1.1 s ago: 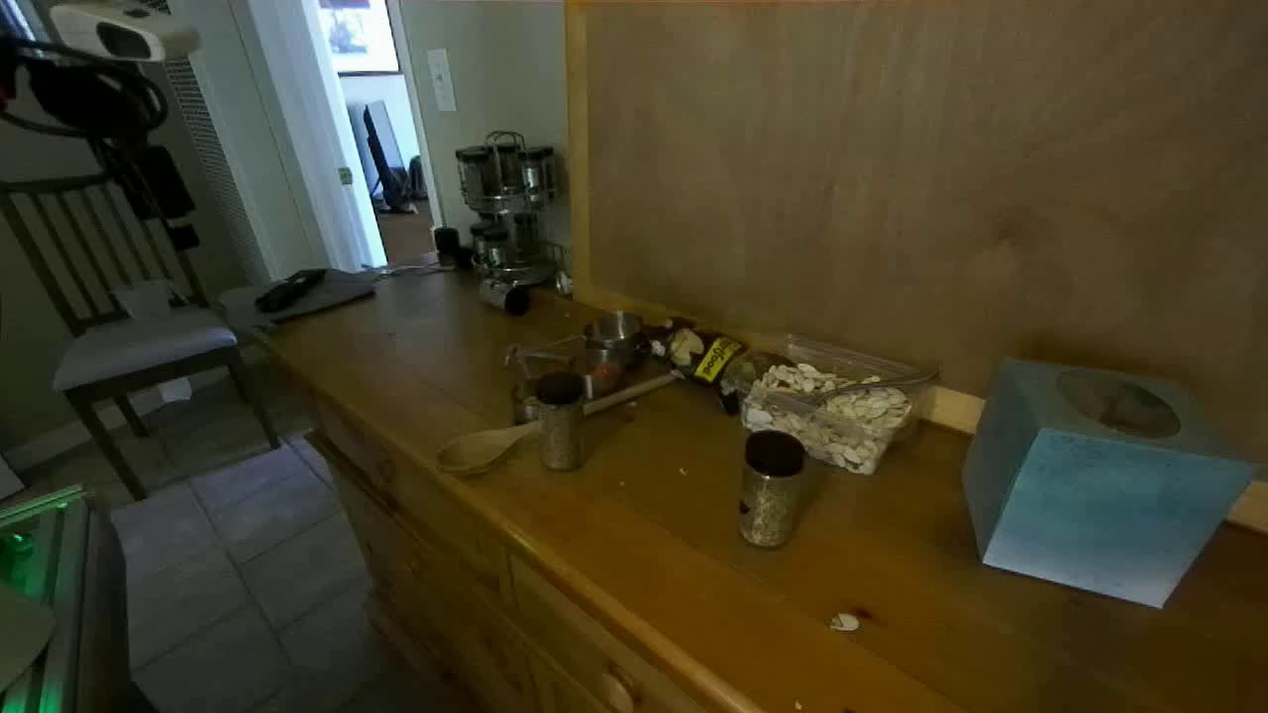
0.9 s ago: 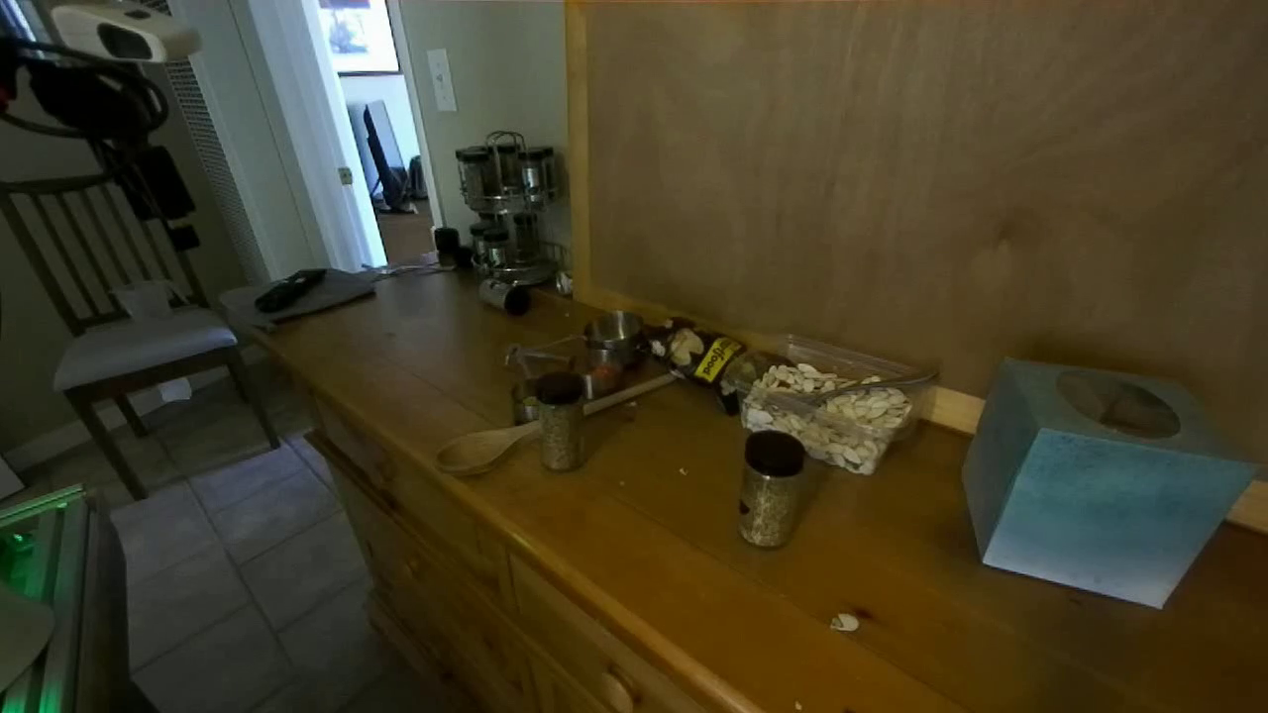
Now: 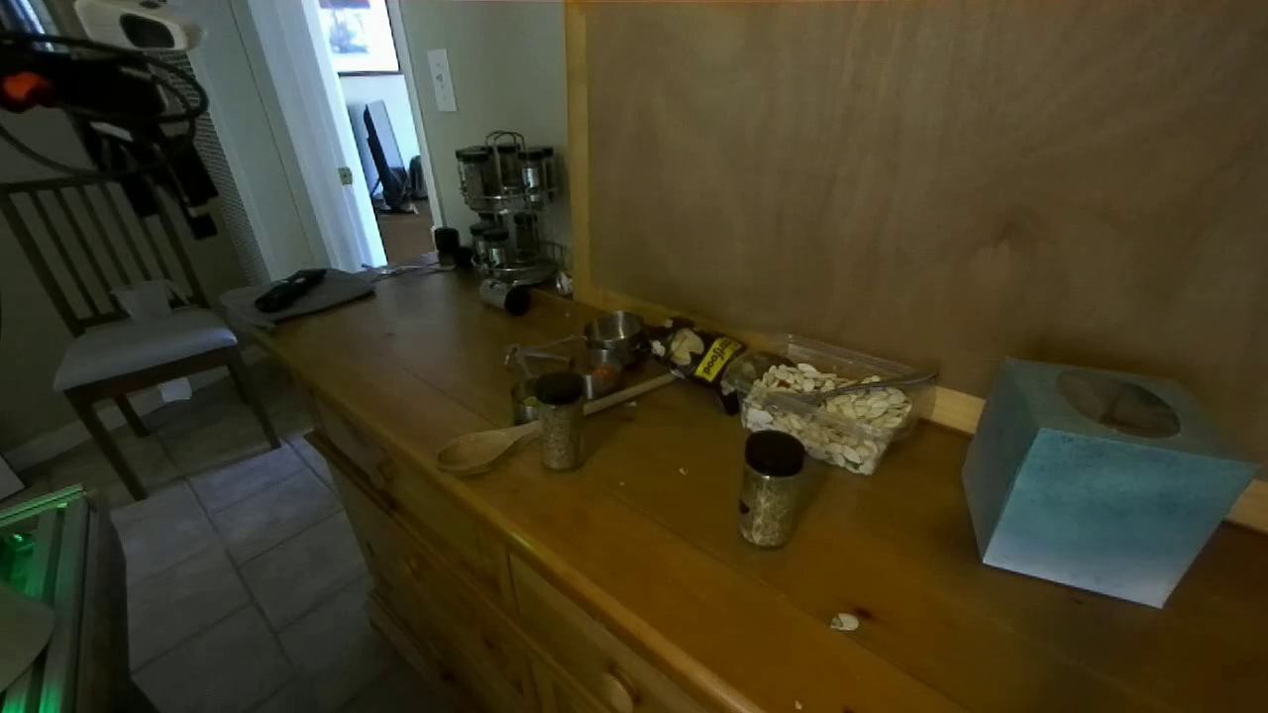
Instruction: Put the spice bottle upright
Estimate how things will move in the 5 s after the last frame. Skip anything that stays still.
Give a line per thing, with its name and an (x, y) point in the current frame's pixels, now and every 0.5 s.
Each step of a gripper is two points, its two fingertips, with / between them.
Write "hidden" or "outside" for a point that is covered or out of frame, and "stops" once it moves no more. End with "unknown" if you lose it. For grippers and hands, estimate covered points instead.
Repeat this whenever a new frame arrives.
gripper: (206, 237)/(155, 217) (292, 224)/(223, 224) (398, 216)/(327, 226) (464, 247)/(406, 261) (484, 253)/(429, 268) (483, 250)/(430, 267) (497, 251)/(449, 273) (510, 271)/(464, 296) (511, 283)/(465, 306) (517, 287)/(471, 308) (524, 291)/(476, 308)

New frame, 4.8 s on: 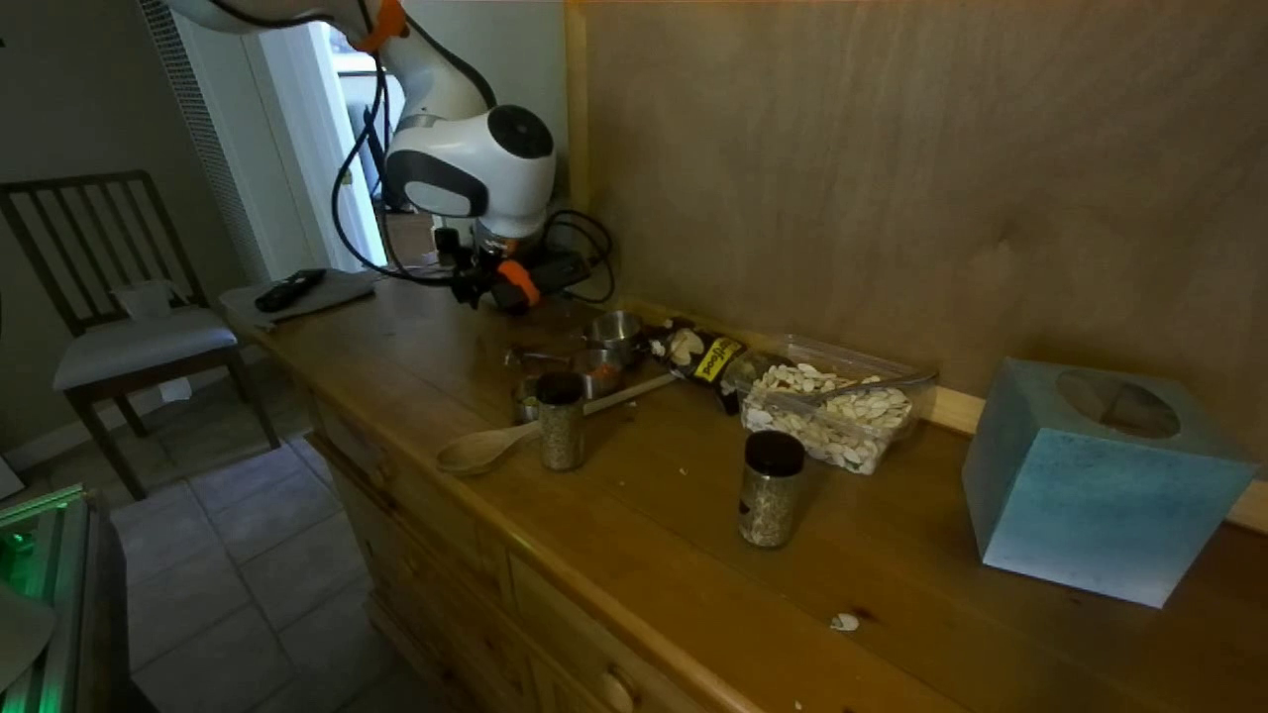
spice bottle with black cap: (505, 297) hidden hidden (488, 285) (466, 254) (456, 246) (458, 274) (461, 291) (464, 296) (467, 300) (473, 307)
gripper: (522, 289)/(474, 307) (524, 297)/(476, 313) (511, 305)/(486, 313) (504, 290)/(480, 299) (479, 255)/(454, 263) (477, 241)/(450, 247) (479, 283)/(453, 291) (477, 290)/(450, 297) (472, 290)/(444, 297) (486, 287)/(458, 297) (497, 300)/(468, 311)

